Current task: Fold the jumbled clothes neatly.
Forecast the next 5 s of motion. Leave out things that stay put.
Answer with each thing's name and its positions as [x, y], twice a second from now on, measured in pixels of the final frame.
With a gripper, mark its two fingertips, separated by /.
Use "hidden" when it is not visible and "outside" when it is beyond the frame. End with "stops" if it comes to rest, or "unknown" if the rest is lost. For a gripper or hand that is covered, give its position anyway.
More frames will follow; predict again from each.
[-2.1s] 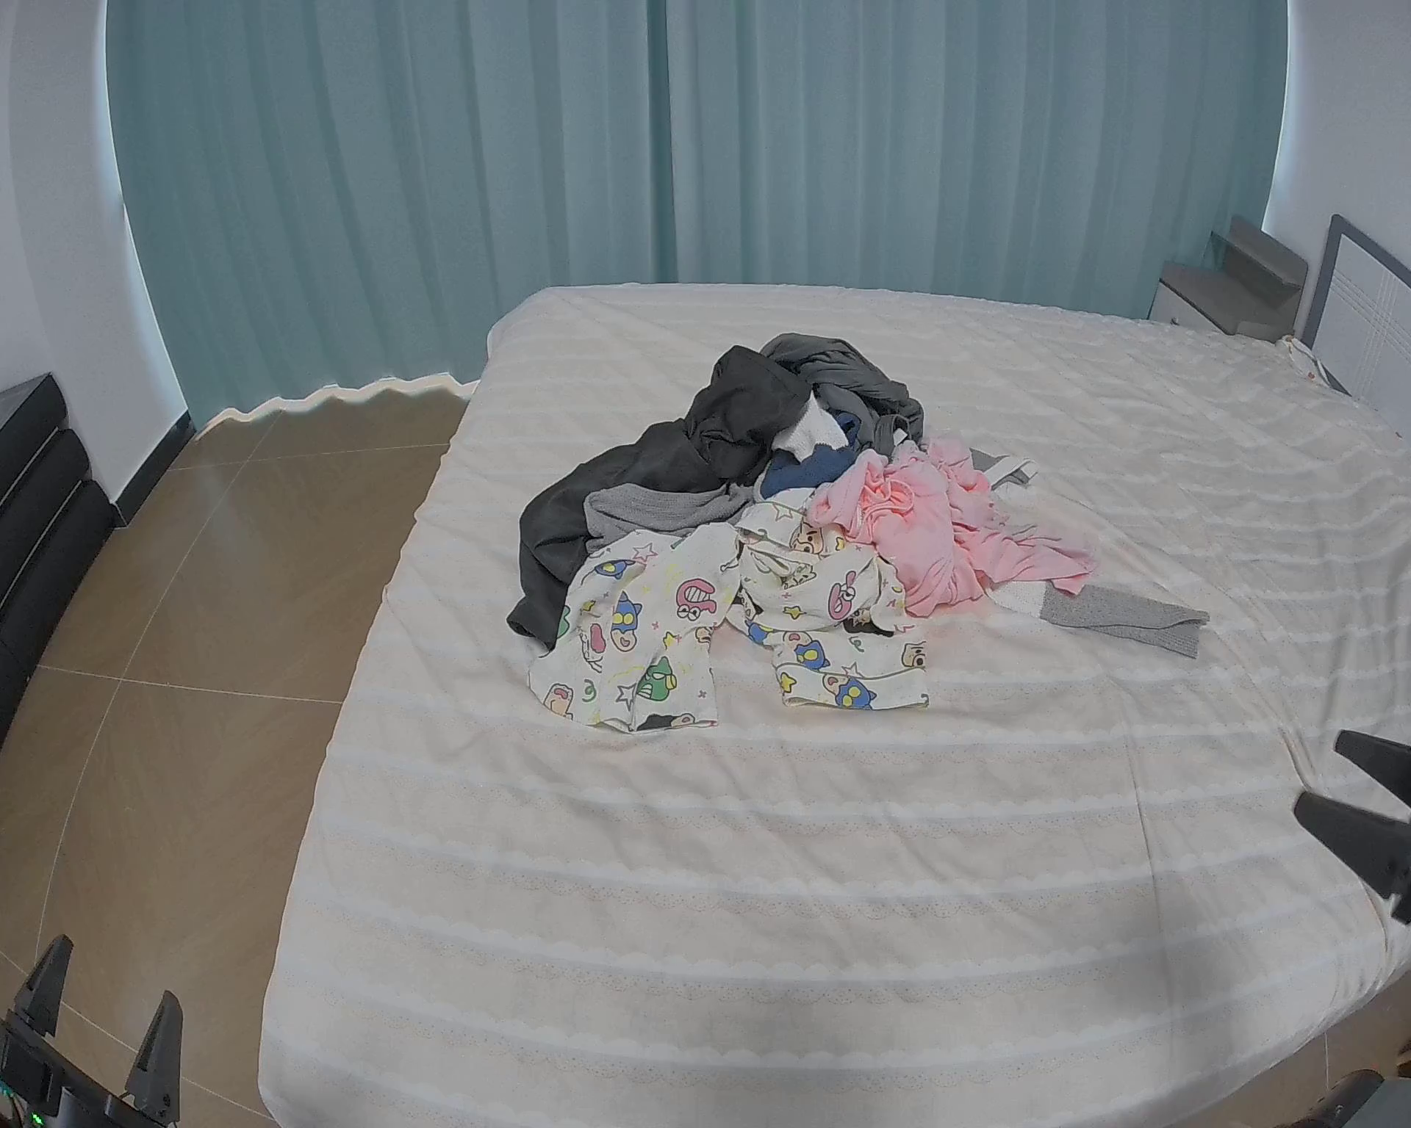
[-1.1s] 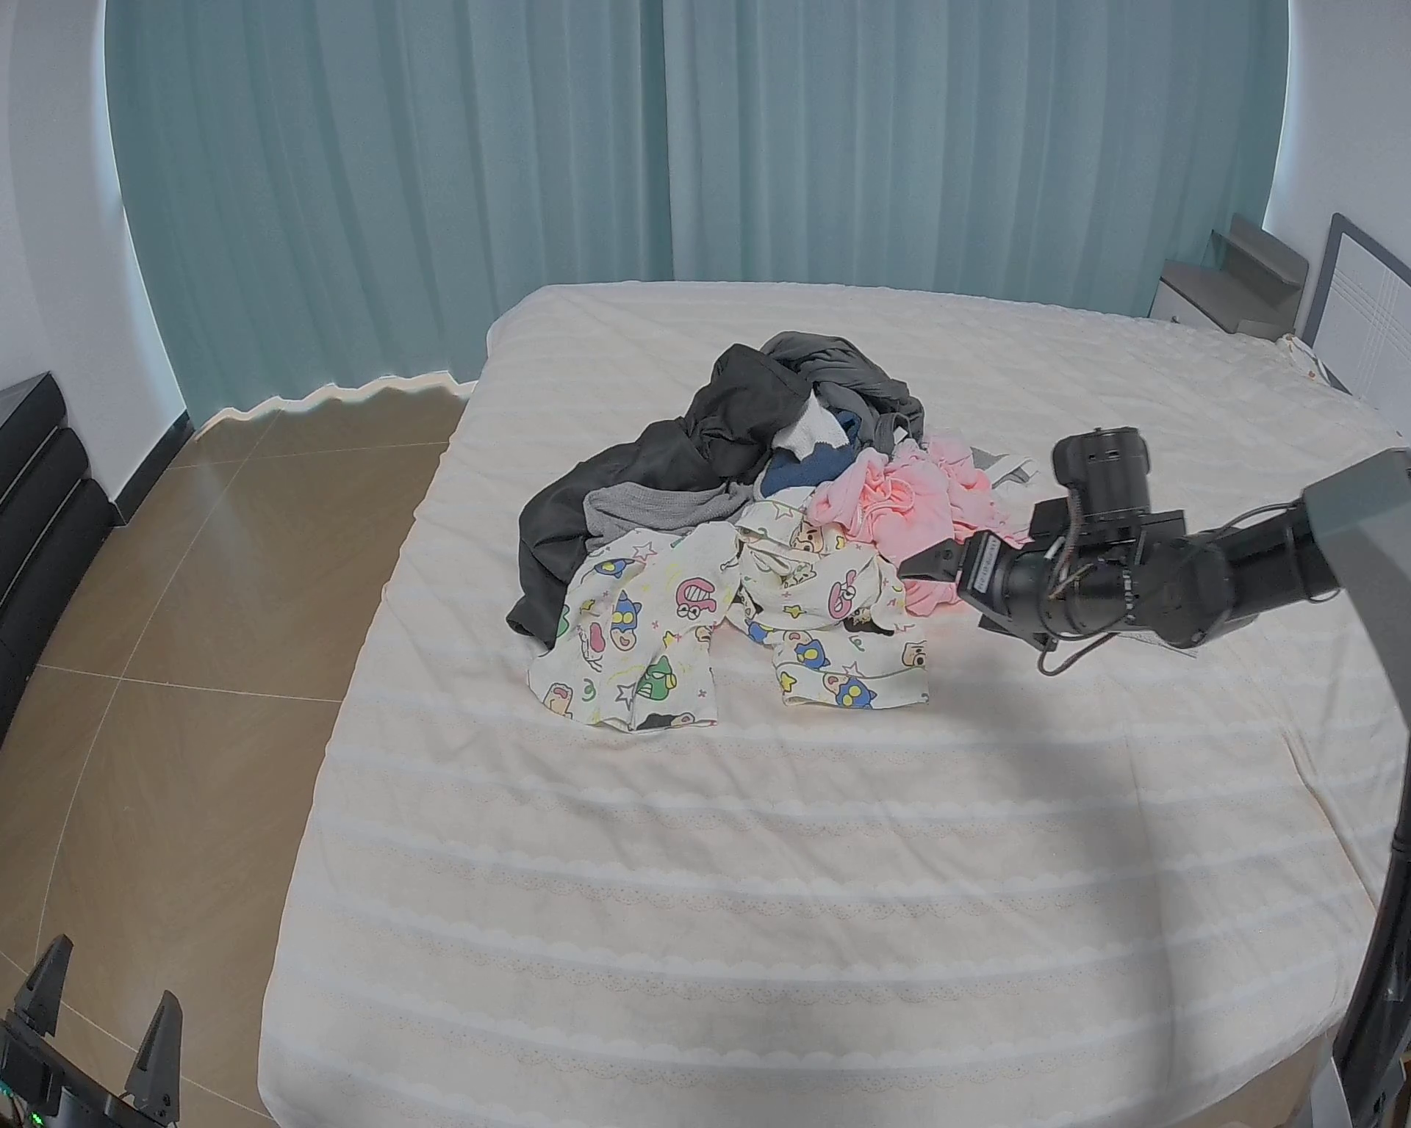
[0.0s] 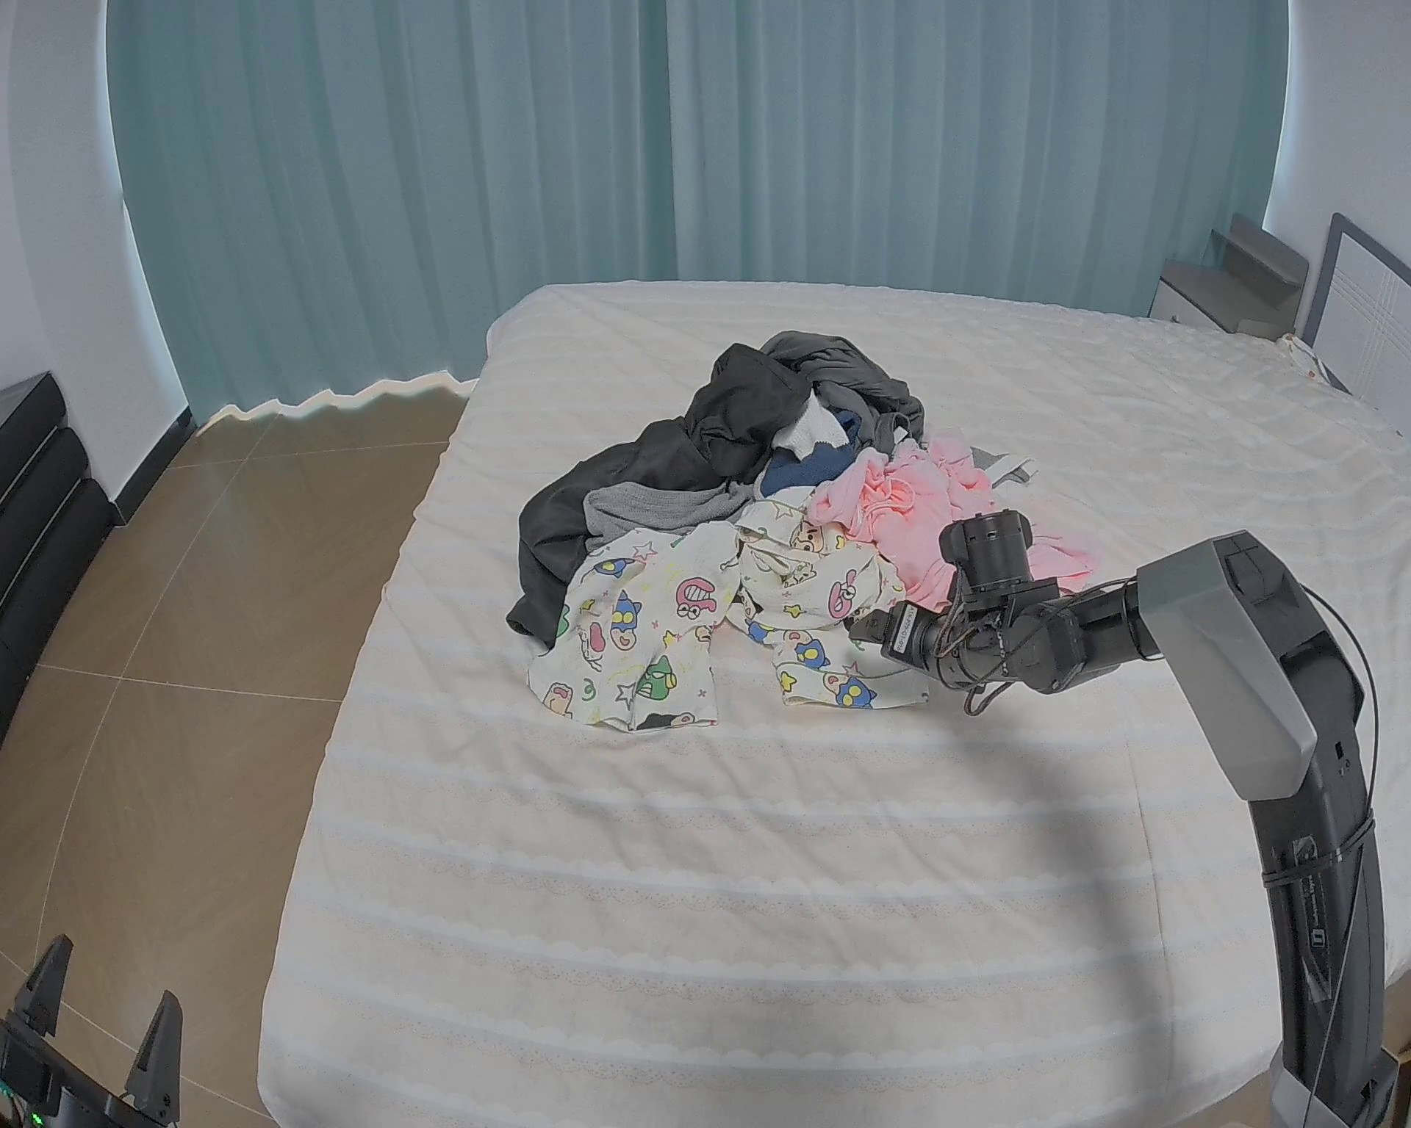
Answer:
white cartoon-print pajama shirt: [732, 613] [732, 613] [732, 613] [734, 614] [745, 627] [767, 672] [788, 739] [812, 795] [834, 802] [885, 780] [939, 740]
pink garment: [937, 522] [937, 522] [937, 522] [937, 522] [936, 527] [938, 551] [959, 590] [972, 606] stops
robot's left gripper: [67, 946]/[165, 1002] [67, 946]/[165, 1002] [67, 946]/[165, 1002] [67, 946]/[165, 1002] [67, 946]/[165, 1002] [67, 946]/[165, 1002] [67, 946]/[165, 1002] [67, 946]/[165, 1002] [76, 947]/[182, 1017] [79, 946]/[190, 1025] [8, 880]/[90, 973]
robot's right gripper: [853, 621]/[932, 655] [834, 624]/[913, 657] [836, 633]/[915, 664] [876, 660]/[880, 662] [893, 718]/[898, 720] [926, 828]/[930, 828] [972, 982]/[976, 980] [1000, 1052]/[1003, 1049] [1054, 940]/[1057, 935] [1157, 723]/[1157, 718] [1215, 533]/[1212, 529]

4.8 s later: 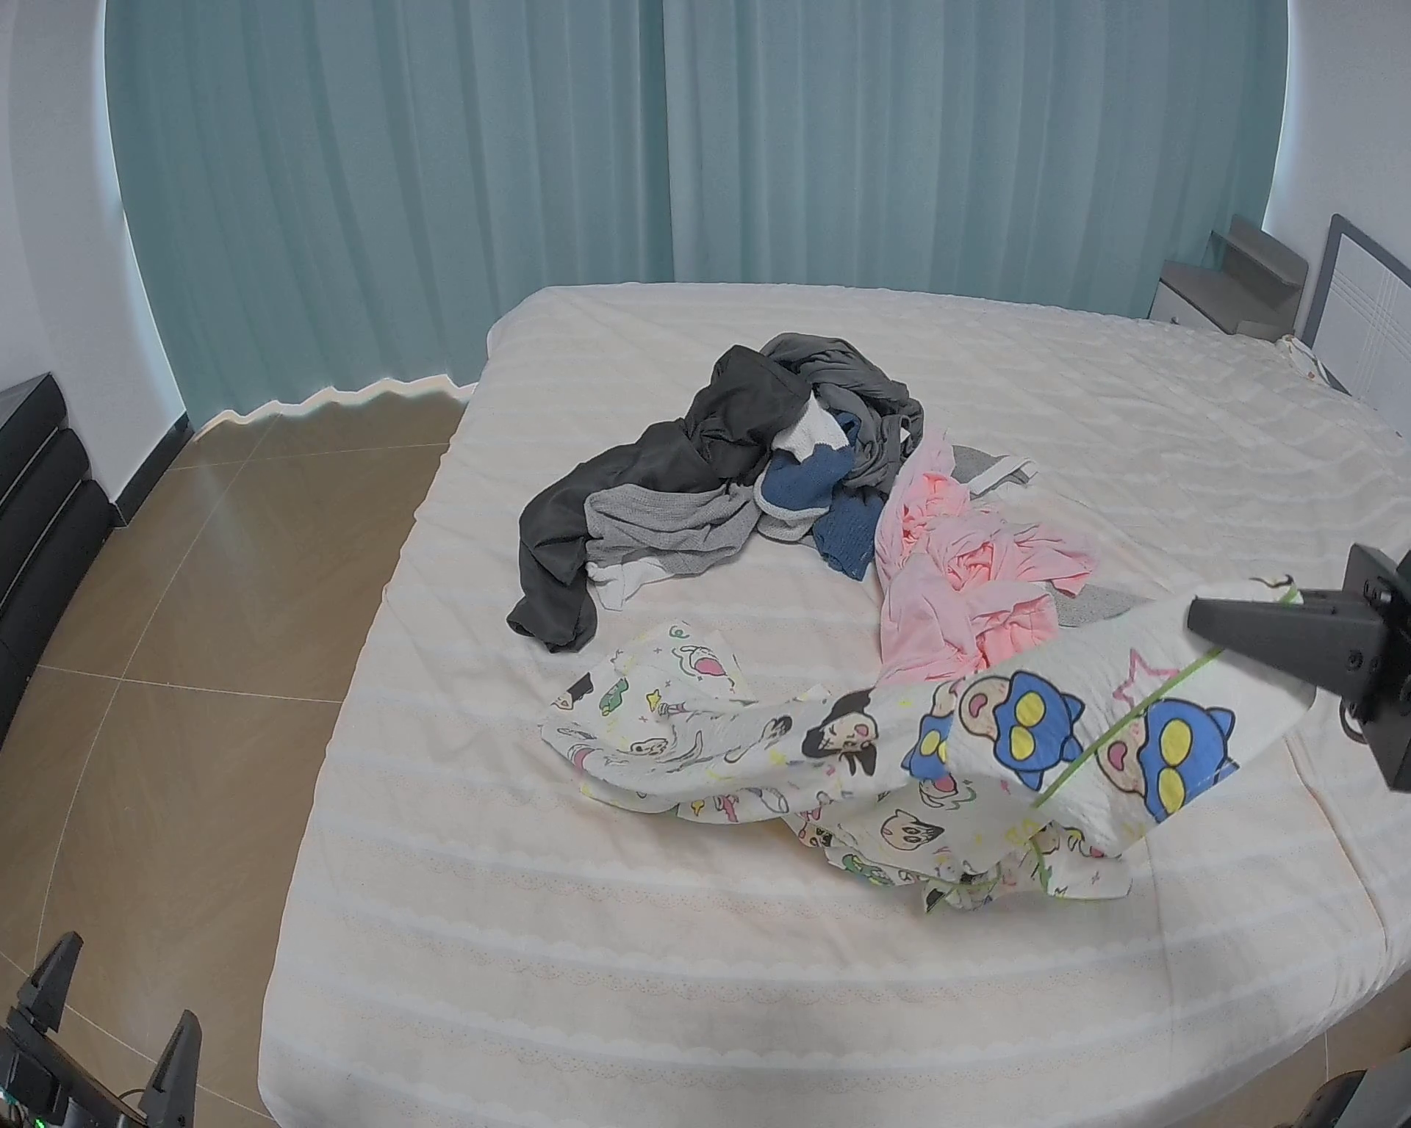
white cartoon-print pajama shirt: [926, 760] [955, 716] [951, 627] [928, 553] [888, 522] [881, 504] [892, 475] [900, 464] [911, 477] [929, 511] [934, 593]
robot's left gripper: [76, 944]/[185, 1021] [77, 880]/[165, 1035] [295, 996]/[374, 1127] [397, 930]/[469, 1050] [508, 911]/[605, 1008] [585, 887]/[695, 962] [620, 871]/[738, 916] [614, 815]/[737, 838] [628, 779]/[746, 792] [635, 822]/[641, 823] [546, 766]/[552, 767]
robot's right gripper: [1207, 584]/[1205, 580] [1208, 448]/[1205, 445] [1134, 192]/[1132, 195] outside outside outside outside outside outside outside [1096, 76]/[1099, 81]

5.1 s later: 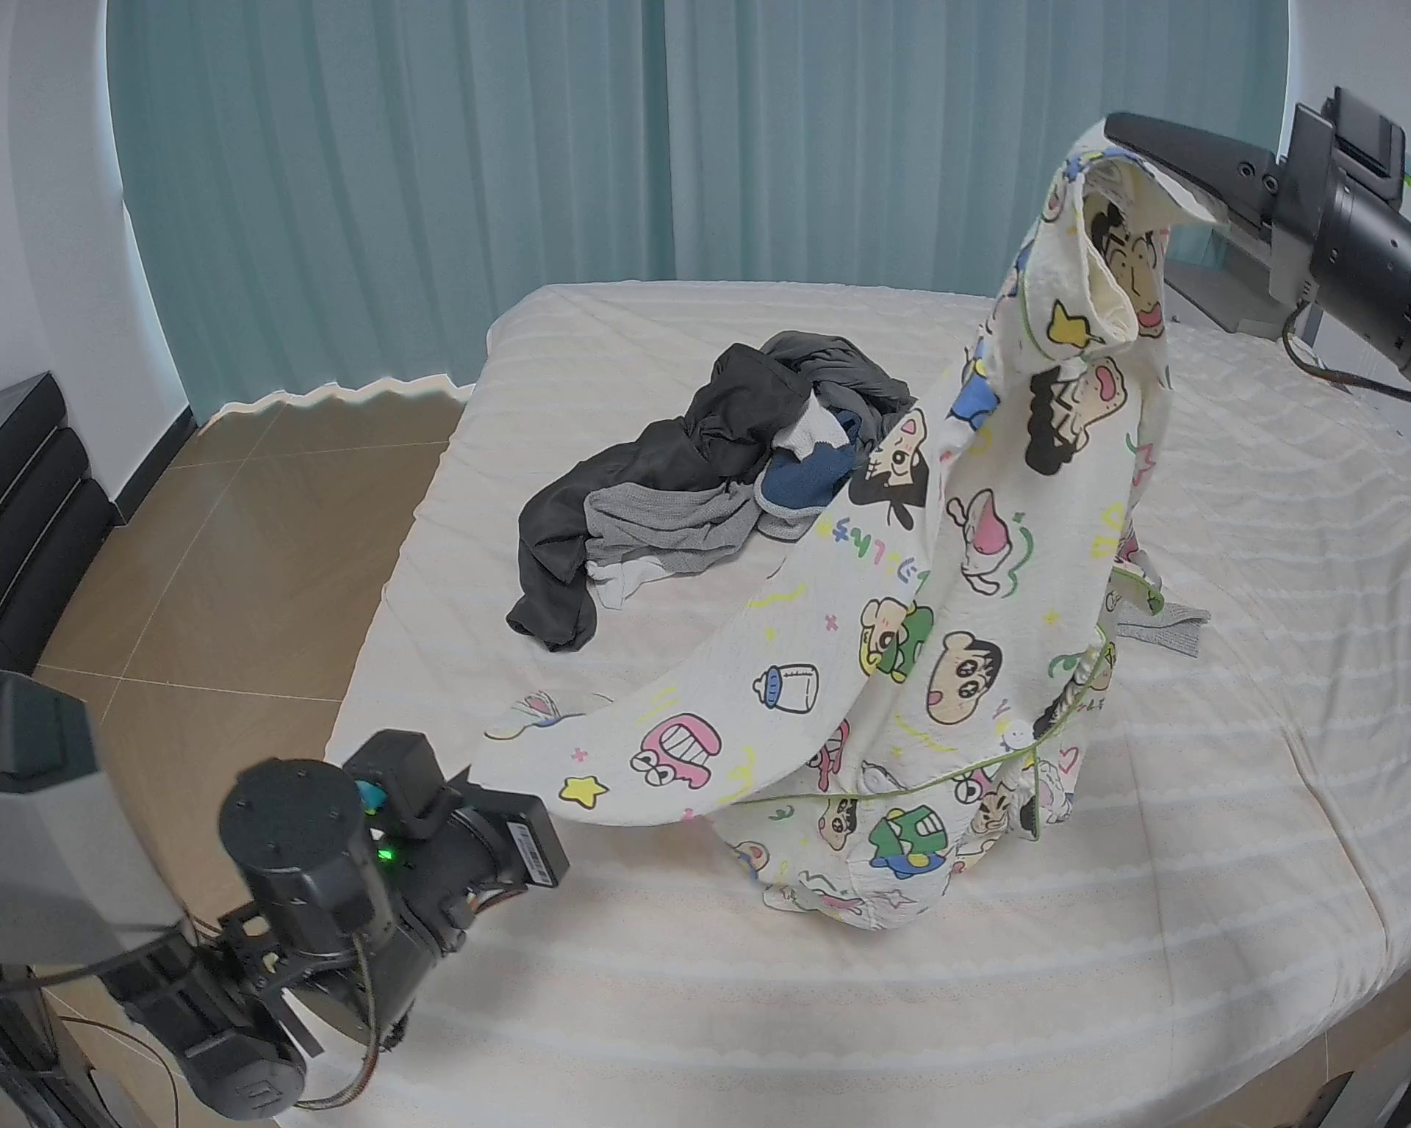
white cartoon-print pajama shirt: [935, 610] [855, 639] [803, 545] [755, 458] [758, 440] [755, 443] [756, 489] [768, 477] [774, 470] [779, 482] [783, 488]
robot's left gripper: [519, 731]/[525, 731] [410, 568]/[416, 568] [307, 371]/[313, 368] [154, 193]/[158, 188] [139, 211]/[144, 206] [122, 227]/[126, 222] [136, 257]/[140, 252] [147, 279]/[151, 275] [154, 283]/[159, 279] [163, 287]/[167, 283] [169, 289]/[174, 285]
robot's right gripper: [1121, 104]/[1124, 110] [1185, 174]/[1187, 178] [1237, 151]/[1239, 155] [1354, 70]/[1354, 74] [1384, 64]/[1384, 69] [1397, 65]/[1397, 69] [1396, 81]/[1396, 85] [1395, 90]/[1395, 94] [1400, 100]/[1400, 104] stops

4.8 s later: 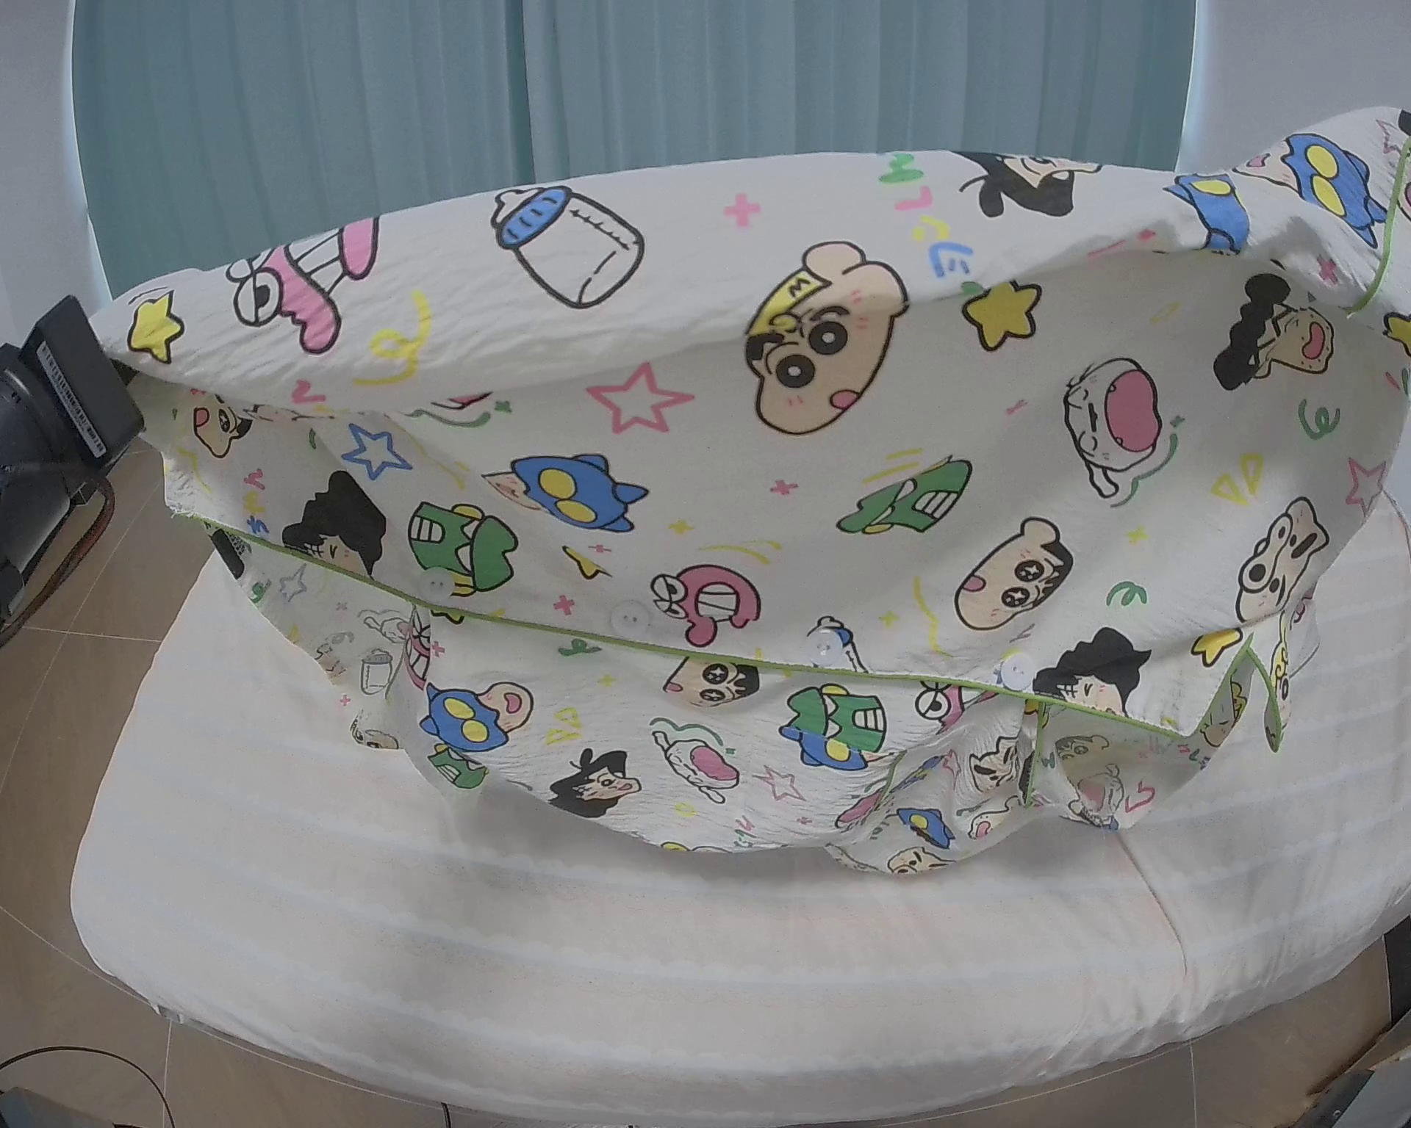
white cartoon-print pajama shirt: [783, 489] [783, 487] [783, 507] [794, 491] [806, 490] [822, 516] [852, 649] [882, 782] [878, 742] [853, 761] [836, 775]
pink garment: hidden hidden [474, 551] [430, 542] hidden hidden hidden [463, 441] [452, 462] [451, 494] [432, 520]
robot's left gripper: [168, 289]/[172, 285] [169, 288]/[173, 284] [169, 290]/[174, 285] [170, 290]/[174, 286] [174, 303]/[179, 299] [180, 352]/[184, 349] [222, 545]/[226, 544] [325, 675]/[331, 675] [416, 617]/[422, 616] [468, 575]/[473, 574] [510, 576]/[515, 575]
robot's right gripper: [1403, 101]/[1403, 105] [1403, 101]/[1403, 105] [1404, 100]/[1404, 104] [1410, 95]/[1410, 99] outside outside outside [1355, 368]/[1355, 371] [1278, 352]/[1279, 355] [1196, 326]/[1198, 329] [1121, 385]/[1124, 387]

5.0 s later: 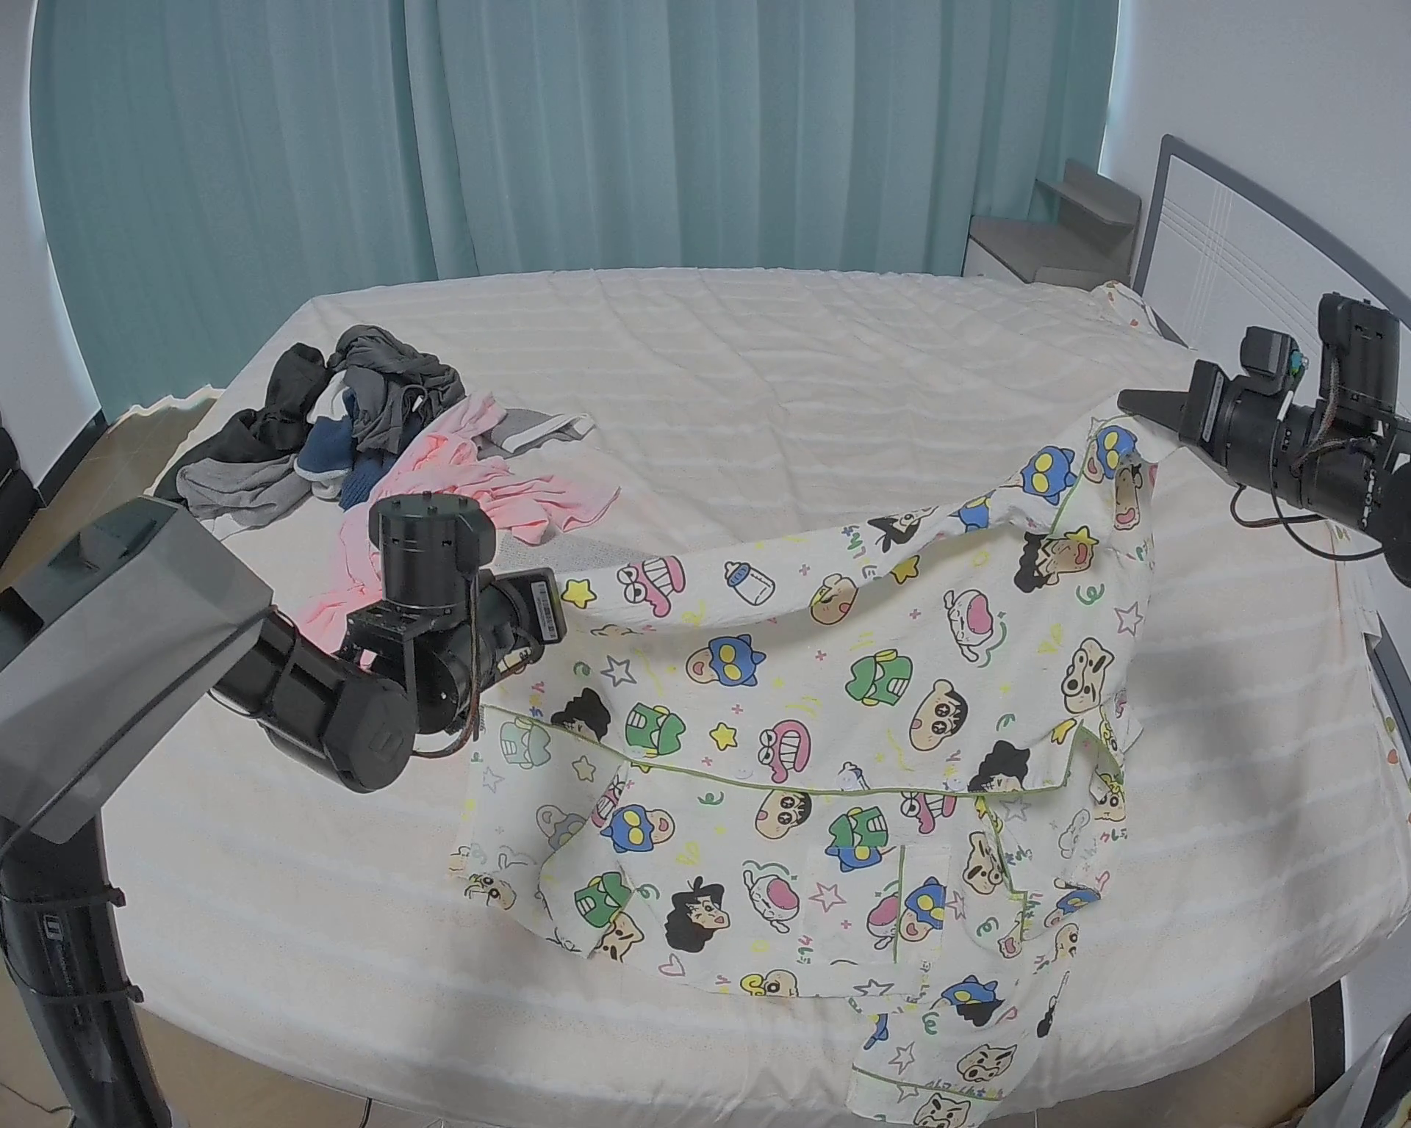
white cartoon-print pajama shirt: [836, 775] [825, 800] [817, 816] [809, 832] [802, 835] stops
pink garment: [432, 520] [426, 531] [423, 545] [420, 559] stops
robot's left gripper: [510, 576]/[515, 575] [523, 630]/[528, 629] [544, 646]/[548, 646] [555, 644]/[564, 643] [501, 582]/[590, 552] [470, 584]/[554, 550] [456, 634]/[545, 605] [467, 716]/[563, 701] [535, 851]/[635, 863] [527, 910]/[624, 936] [522, 892]/[615, 918]
robot's right gripper: [1121, 385]/[1124, 387] [1083, 431]/[1086, 432] [1059, 471]/[1062, 472] [1025, 509]/[1031, 511] [1005, 508]/[1071, 531] [1032, 525]/[1096, 555] [1063, 516]/[1117, 572] [1068, 593]/[1129, 636] [1103, 685]/[1166, 708] [1118, 698]/[1181, 717] [1119, 698]/[1182, 717]

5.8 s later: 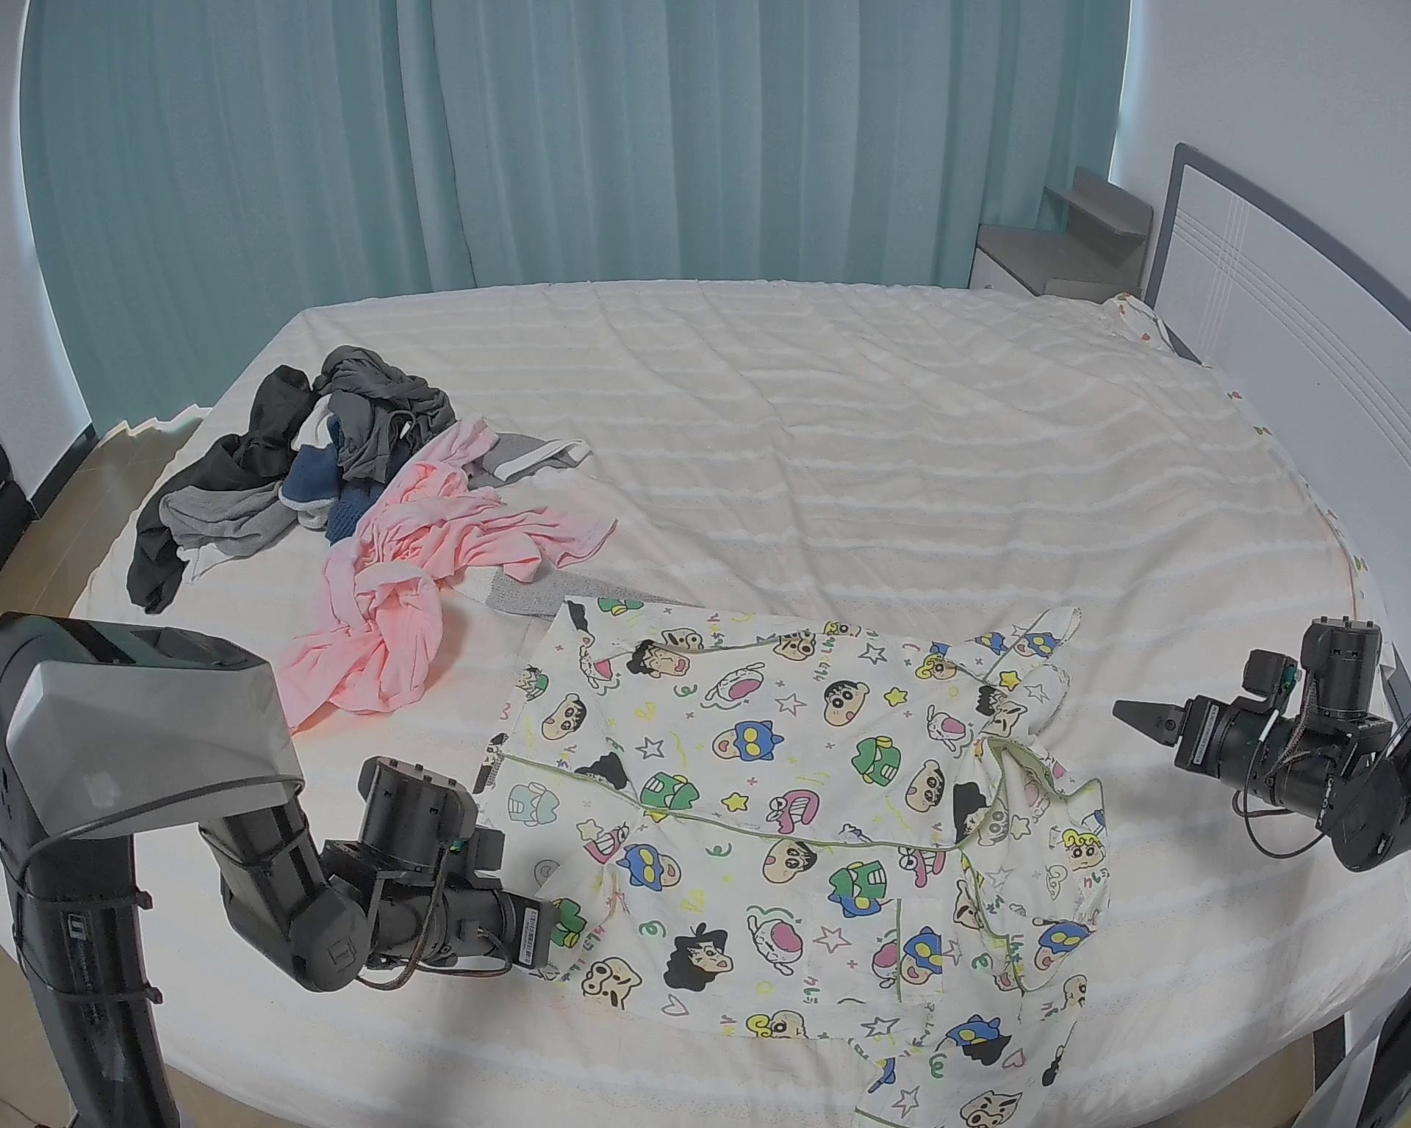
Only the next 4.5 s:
robot's left gripper: [550, 909]/[555, 910] [514, 885]/[519, 887] [503, 869]/[508, 870] [505, 867]/[510, 868] [470, 859]/[563, 877] [497, 863]/[556, 874] [517, 840]/[521, 841] [502, 777]/[506, 777] [503, 746]/[507, 746] [479, 767]/[551, 771]
robot's right gripper: [1120, 695]/[1183, 713] [1120, 700]/[1183, 719] [1116, 730]/[1179, 746] [1108, 752]/[1172, 766] [1107, 758]/[1170, 771] stops

